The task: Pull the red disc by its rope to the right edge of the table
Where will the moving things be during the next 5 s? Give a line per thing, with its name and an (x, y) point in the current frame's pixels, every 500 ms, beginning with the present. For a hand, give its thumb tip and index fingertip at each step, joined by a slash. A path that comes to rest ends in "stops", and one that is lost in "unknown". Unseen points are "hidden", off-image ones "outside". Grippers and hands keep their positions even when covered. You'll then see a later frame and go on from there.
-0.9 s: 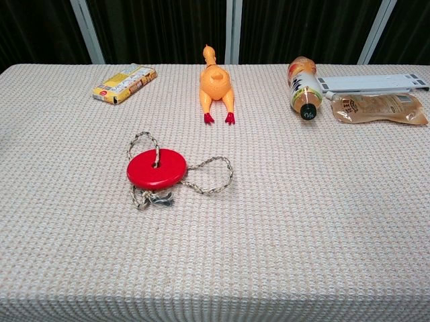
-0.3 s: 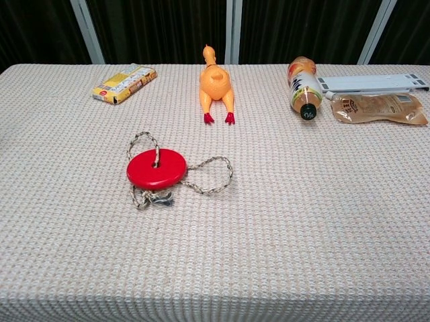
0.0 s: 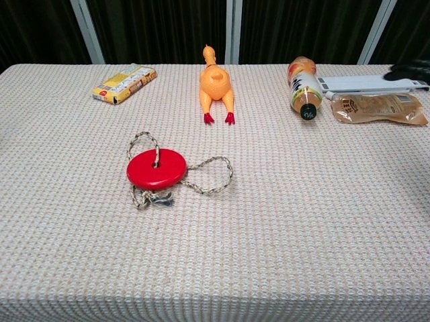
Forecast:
red disc with rope: (157, 169) (157, 169) (157, 169) (157, 169) (157, 169) (157, 169) (173, 168) (199, 163) (253, 159) (350, 162) (413, 162)
silver and black robot hand: (429, 138)/(384, 77) (282, 166)/(211, 111) (263, 181)/(195, 140) (253, 191)/(186, 154) (248, 190)/(187, 160) (251, 185)/(210, 170) (246, 164)/(232, 156) (284, 145)/(281, 142) (378, 135)/(375, 134) outside outside

